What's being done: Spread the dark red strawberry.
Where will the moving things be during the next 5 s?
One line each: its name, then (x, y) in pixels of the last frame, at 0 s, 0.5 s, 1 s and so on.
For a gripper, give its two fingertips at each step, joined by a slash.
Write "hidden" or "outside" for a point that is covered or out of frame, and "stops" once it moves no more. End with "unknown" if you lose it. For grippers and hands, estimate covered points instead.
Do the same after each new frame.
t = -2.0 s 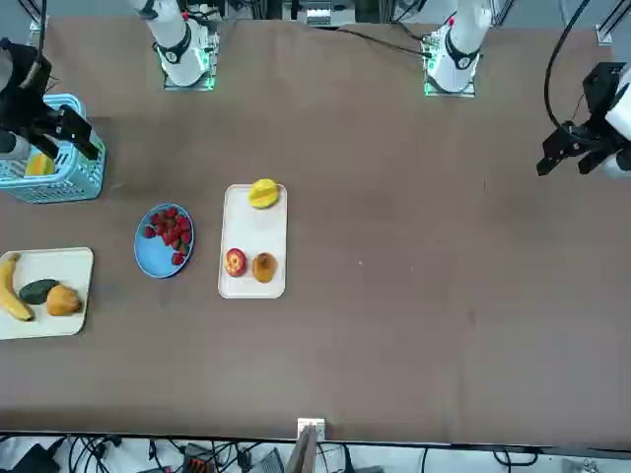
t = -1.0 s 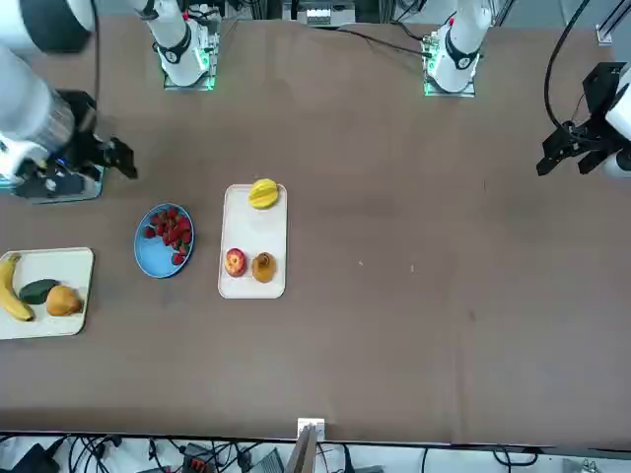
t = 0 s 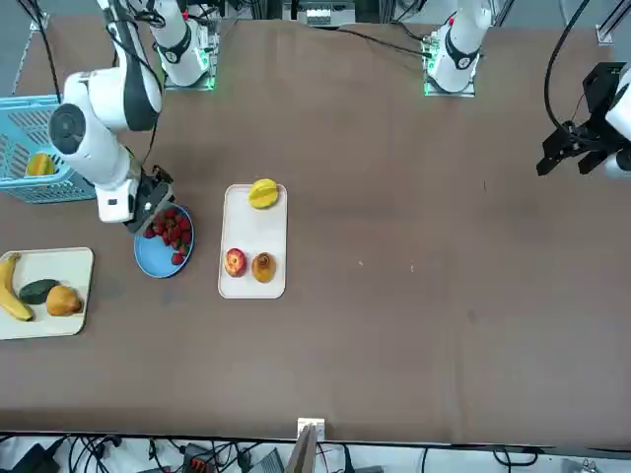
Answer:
left gripper: (172, 201)/(151, 213) (175, 214)/(160, 228) (176, 224)/(165, 237) (176, 228)/(167, 239) (175, 229)/(166, 240) (174, 230)/(165, 240) (173, 230)/(164, 241) (172, 232)/(163, 243) (161, 238)/(152, 249) (150, 242)/(140, 255) (144, 236)/(133, 250)

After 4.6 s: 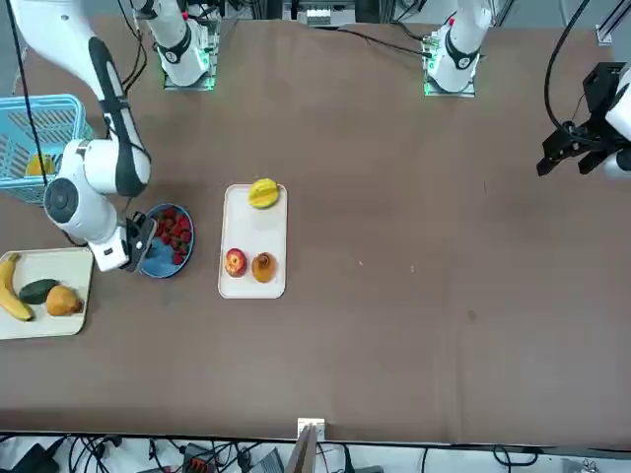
left gripper: (148, 242)/(137, 256) (143, 234)/(132, 248) (147, 223)/(135, 238) (159, 210)/(147, 225) (159, 210)/(151, 224) (157, 211)/(152, 225) (157, 212)/(154, 226) (158, 213)/(155, 226) (157, 214)/(155, 226) stops

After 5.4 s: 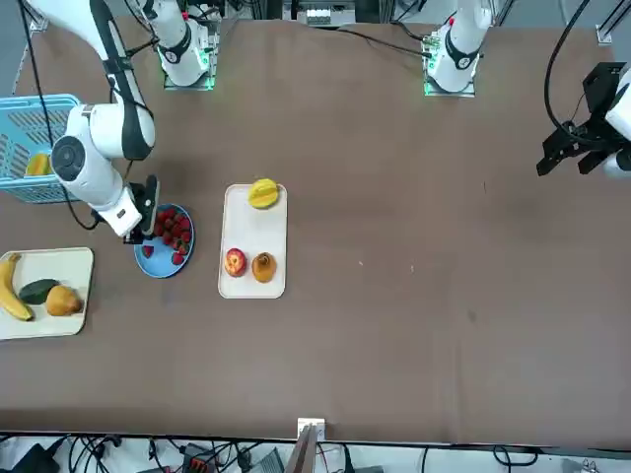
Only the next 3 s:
left gripper: (146, 217)/(143, 229) (148, 238)/(144, 250) (163, 255)/(158, 267) (165, 255)/(157, 271) (146, 234)/(127, 251) (127, 213)/(98, 232) (107, 192)/(68, 212)

